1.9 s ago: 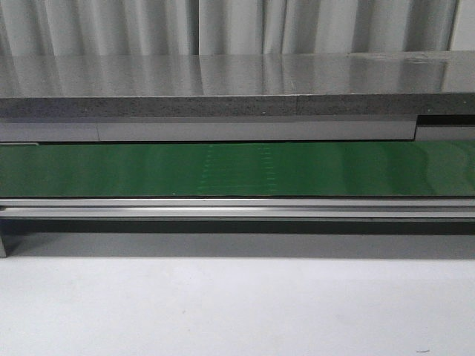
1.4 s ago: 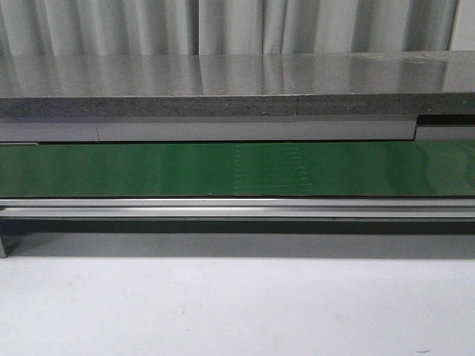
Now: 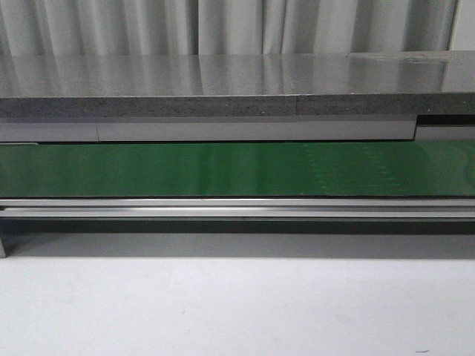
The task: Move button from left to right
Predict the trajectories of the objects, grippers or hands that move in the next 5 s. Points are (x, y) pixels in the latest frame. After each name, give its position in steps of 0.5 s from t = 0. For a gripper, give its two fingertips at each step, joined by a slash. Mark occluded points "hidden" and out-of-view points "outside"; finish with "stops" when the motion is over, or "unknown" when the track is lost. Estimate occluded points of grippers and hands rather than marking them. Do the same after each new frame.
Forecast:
black push button with yellow cap: hidden hidden hidden hidden hidden hidden hidden hidden hidden (1, 139) (12, 147)
robot's left gripper: outside outside outside outside outside outside outside outside outside outside outside/(2, 159)

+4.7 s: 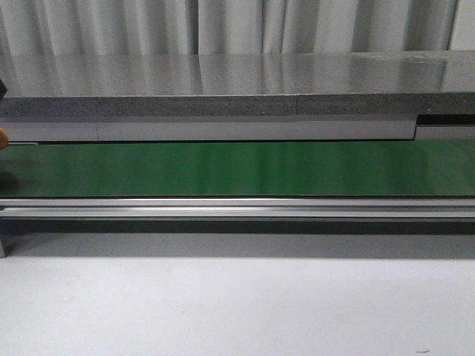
black push button with yellow cap: (1, 139) (19, 151) (40, 161) (74, 161) (107, 161) (141, 161) (177, 160) (210, 160) (244, 159) (279, 159) (314, 159)

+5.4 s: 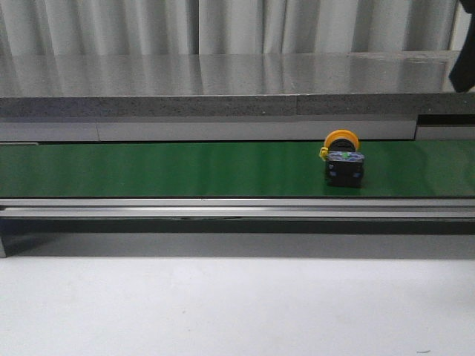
black push button with yellow cap: (343, 159) (379, 159) (403, 159) (407, 159) hidden hidden hidden hidden hidden hidden hidden
robot's right gripper: (448, 88)/outside (379, 127)/(425, 131) (374, 169)/(417, 168) (384, 167)/(416, 166) (461, 86)/outside outside outside outside outside outside outside

